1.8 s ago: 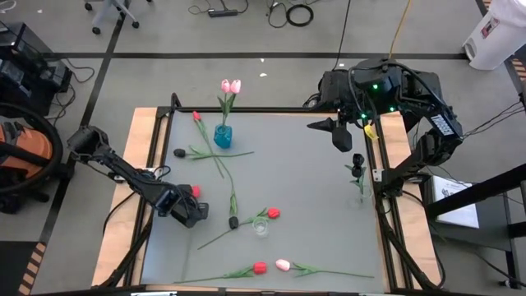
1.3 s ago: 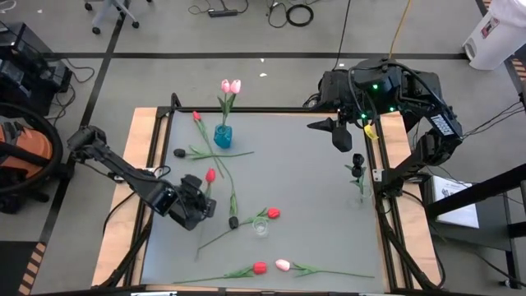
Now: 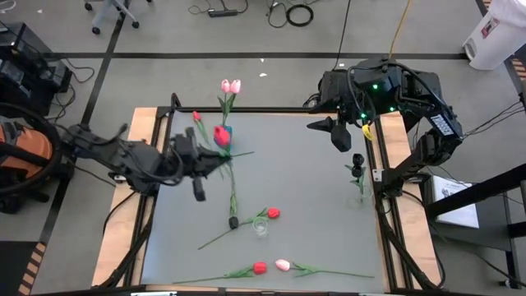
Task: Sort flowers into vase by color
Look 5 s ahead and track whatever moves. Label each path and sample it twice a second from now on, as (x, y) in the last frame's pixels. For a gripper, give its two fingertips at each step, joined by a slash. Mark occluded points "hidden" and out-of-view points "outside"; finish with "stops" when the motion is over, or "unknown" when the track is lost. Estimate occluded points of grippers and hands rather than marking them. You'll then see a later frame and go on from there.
red tulip: (226, 150) (257, 176) (264, 193) (264, 191) (264, 189) (265, 187) (269, 196) (276, 215) stops
robot's left gripper: (232, 156)/(232, 156) (262, 180)/(262, 181) (268, 194)/(268, 195) (269, 188)/(269, 189) (269, 187)/(269, 188) (268, 188)/(268, 189) (268, 186)/(269, 195) (267, 186)/(269, 195) (234, 178)/(238, 184) (236, 199)/(239, 206) (237, 208)/(239, 216)

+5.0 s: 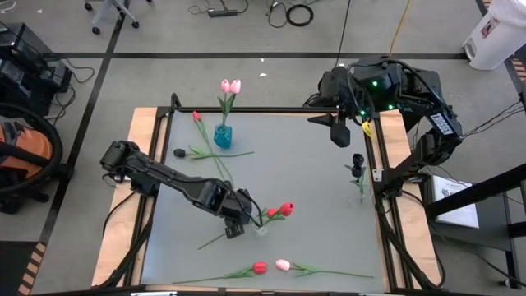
red tulip: (276, 215) (276, 215) (276, 215) (276, 215) (276, 215) (276, 215) (276, 215) (277, 213) (278, 207) (272, 205) (251, 214)
red tulip: (233, 275) (233, 275) (233, 275) (233, 275) (233, 275) (233, 275) (233, 274) (231, 265) (228, 242) (224, 220) (220, 190)
robot's left gripper: (237, 208)/(239, 216) (223, 204)/(226, 211) (222, 236)/(223, 244) (232, 264)/(233, 272) (234, 265)/(238, 280) (237, 268)/(241, 282) (237, 268)/(240, 277) (239, 274)/(239, 274) (237, 253)/(237, 253) (228, 215)/(228, 215) (226, 190)/(226, 190)

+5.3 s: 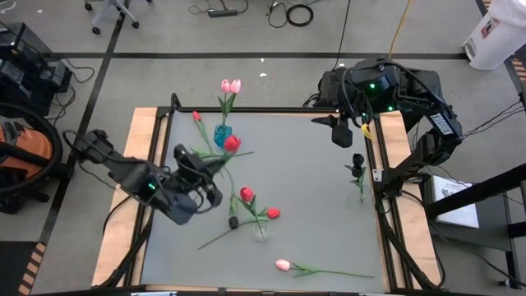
red tulip: (219, 167) (233, 152) (247, 166) (250, 189) (254, 203) (258, 217) (260, 212) (263, 205) (269, 207) (273, 209) (274, 212)
robot's left gripper: (224, 159)/(224, 159) (239, 145)/(240, 145) (251, 166)/(251, 166) (261, 198)/(261, 199) (263, 225)/(263, 225) (263, 220)/(263, 220) (264, 211)/(264, 211) (268, 204)/(268, 204) (275, 208)/(275, 208) (280, 211)/(280, 211) (279, 207)/(279, 213)
robot's right gripper: (312, 120)/(313, 107) (310, 118)/(311, 104) (311, 108)/(313, 95) (309, 105)/(312, 93) (306, 107)/(310, 96) (304, 113)/(308, 103) (301, 116)/(305, 106) (304, 120)/(307, 109) stops

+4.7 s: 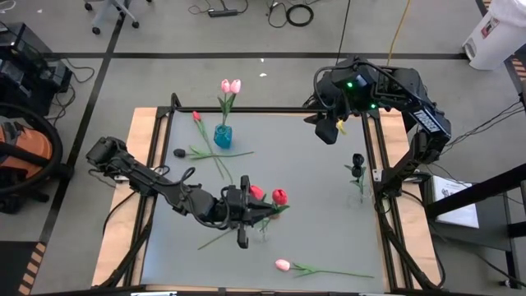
red tulip: (274, 209) (273, 214) (269, 223) (264, 226) (260, 229) (257, 227) (254, 228) (253, 237) (256, 244) stops
robot's left gripper: (279, 211)/(279, 213) (278, 209)/(278, 217) (271, 226)/(270, 235) (259, 234)/(258, 244) (259, 226)/(259, 237) (258, 221)/(260, 237) (249, 215)/(252, 232) (232, 213)/(234, 228) (219, 214)/(222, 227) (224, 211)/(227, 224) (217, 224)/(221, 236)
robot's right gripper: (305, 120)/(308, 109) (306, 122)/(309, 111) (307, 123)/(310, 111) (307, 123)/(310, 112) (306, 130)/(308, 119) stops

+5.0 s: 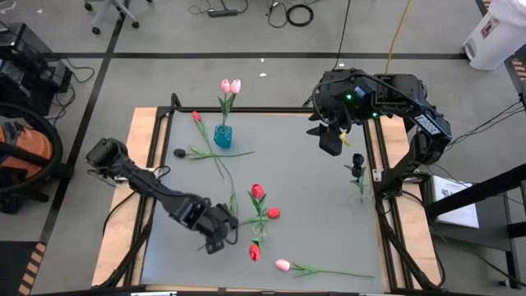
red tulip: (246, 223) (246, 223) (246, 223) (246, 223) (245, 222) (244, 222) (244, 220) (245, 216) (246, 211) (251, 198) (246, 167)
robot's left gripper: (217, 224)/(221, 236) (207, 232)/(212, 244) (211, 237)/(216, 248) (205, 228)/(211, 239) (204, 227)/(211, 237) (203, 227)/(210, 237) (207, 231)/(210, 235) (210, 234)/(210, 234) (212, 228)/(212, 228) (215, 217)/(215, 217) (211, 195)/(211, 195)

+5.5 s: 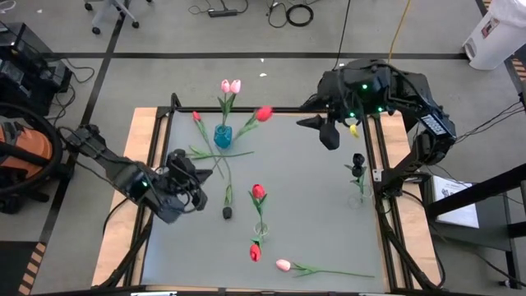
red tulip: (241, 134) (248, 113) (254, 100) (260, 91) (266, 95) (268, 97) (269, 115) (271, 140) (281, 152) (297, 155) (313, 158)
robot's left gripper: (212, 171)/(212, 171) (224, 141)/(224, 141) (236, 128)/(236, 128) (253, 137)/(253, 137) (256, 140)/(256, 140) (256, 146)/(256, 146) (253, 151)/(254, 155) (237, 172)/(237, 178) stops
robot's right gripper: (298, 123)/(299, 110) (286, 103)/(287, 89) (277, 94)/(278, 81) (262, 100)/(261, 87) (260, 102)/(260, 92) (260, 103)/(260, 103) (261, 123)/(261, 123) (262, 137)/(262, 137) (262, 180)/(262, 180) (250, 197)/(250, 197) (288, 174)/(288, 174)

